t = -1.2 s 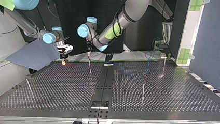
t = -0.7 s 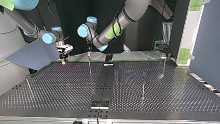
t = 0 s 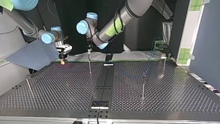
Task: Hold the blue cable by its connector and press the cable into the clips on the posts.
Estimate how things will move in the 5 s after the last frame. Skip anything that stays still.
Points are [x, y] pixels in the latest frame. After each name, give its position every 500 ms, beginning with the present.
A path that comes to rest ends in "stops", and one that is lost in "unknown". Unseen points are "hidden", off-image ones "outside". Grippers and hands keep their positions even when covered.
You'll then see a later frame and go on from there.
robot's left gripper: [90, 52] [92, 54] [95, 52] [98, 48] [104, 45] [110, 42] [117, 35] [122, 30] stops
robot's right gripper: [65, 61] [65, 61] [65, 61] [64, 61] [64, 61] [64, 61] [59, 62] [55, 66] stops

